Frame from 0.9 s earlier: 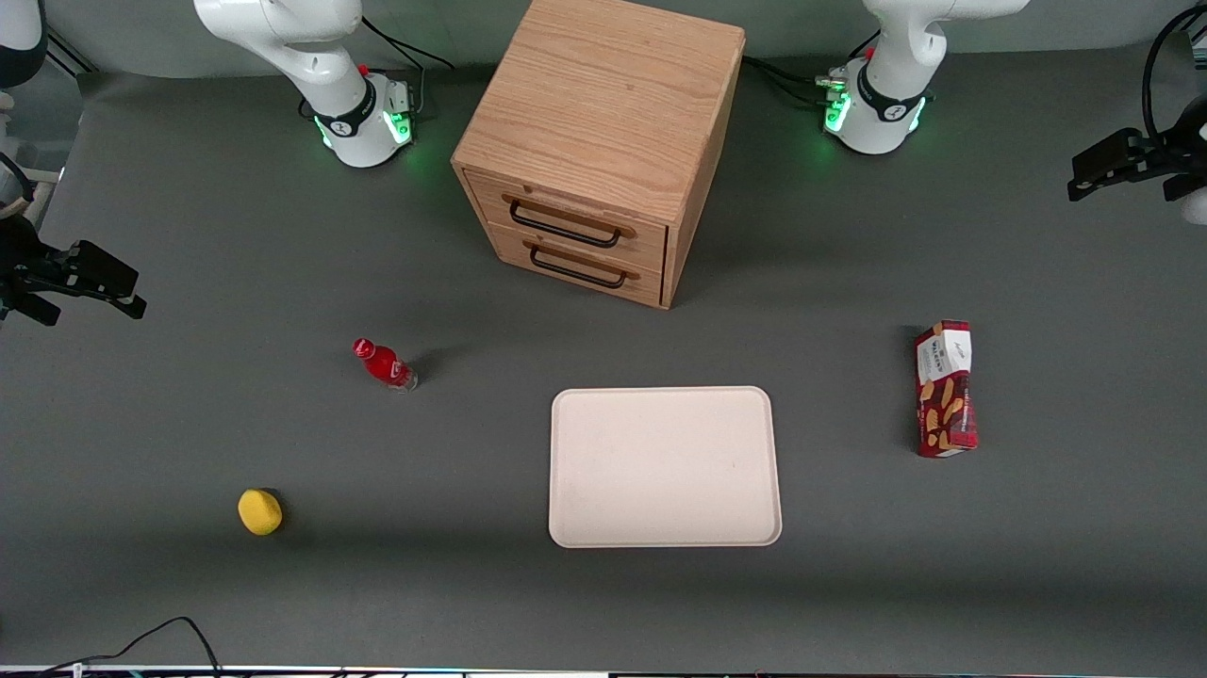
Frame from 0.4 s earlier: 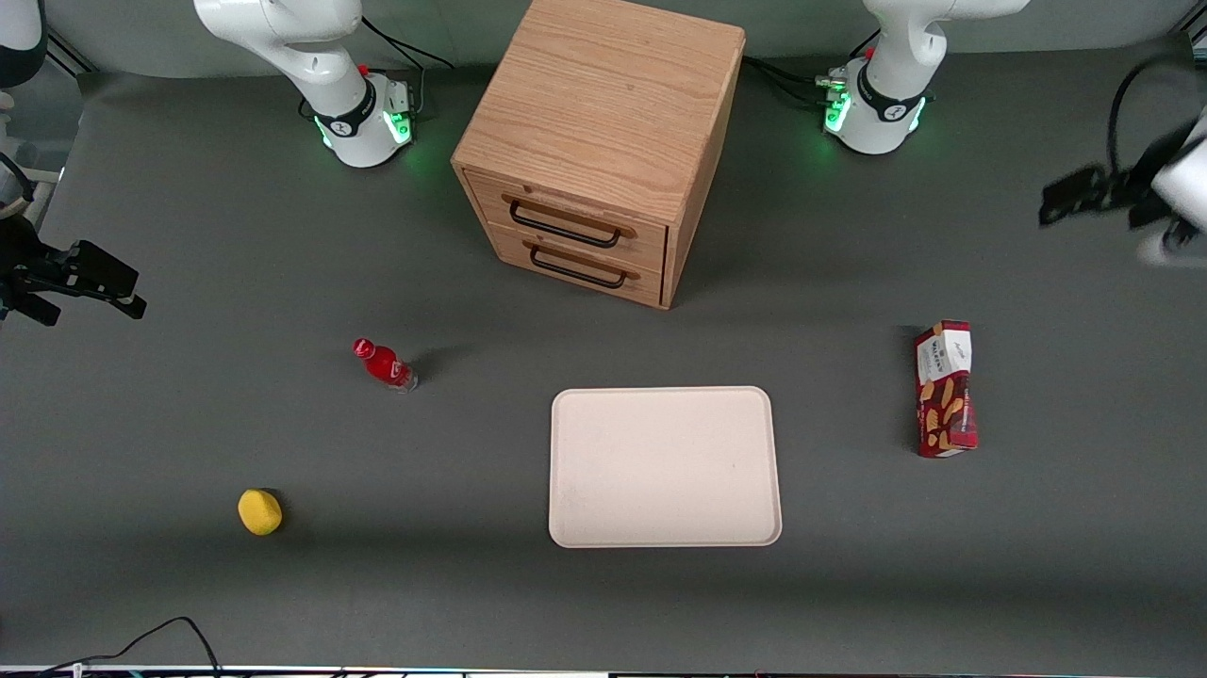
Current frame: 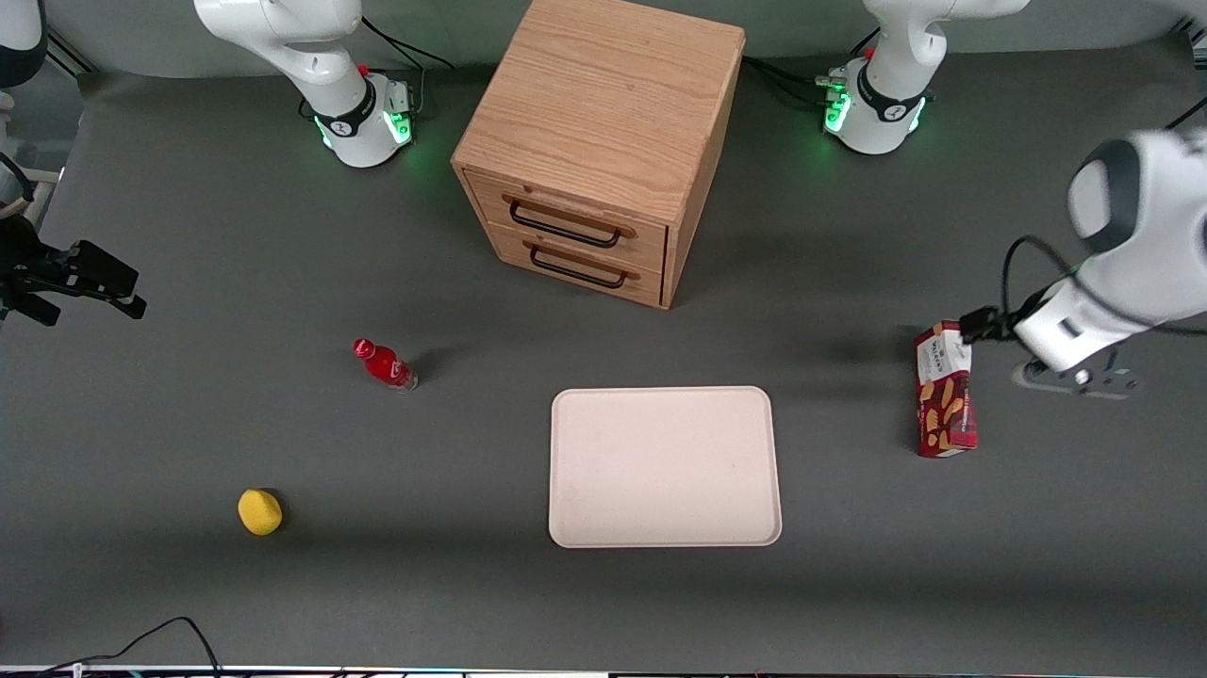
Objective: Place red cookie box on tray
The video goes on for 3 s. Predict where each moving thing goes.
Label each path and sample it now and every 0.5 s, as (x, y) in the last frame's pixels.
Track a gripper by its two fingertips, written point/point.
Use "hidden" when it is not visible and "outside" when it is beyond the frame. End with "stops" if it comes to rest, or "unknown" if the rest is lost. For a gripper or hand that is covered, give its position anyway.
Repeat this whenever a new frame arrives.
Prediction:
red cookie box: (945, 388) (945, 388) (952, 380) (929, 354) (829, 402) (775, 443) (767, 454)
right gripper: (964, 339)/(964, 320) (949, 407)/(930, 376) (956, 403)/(938, 371) (943, 377)/(920, 344) (838, 425)/(816, 393) (794, 440)/(778, 414) (809, 414)/(799, 392)

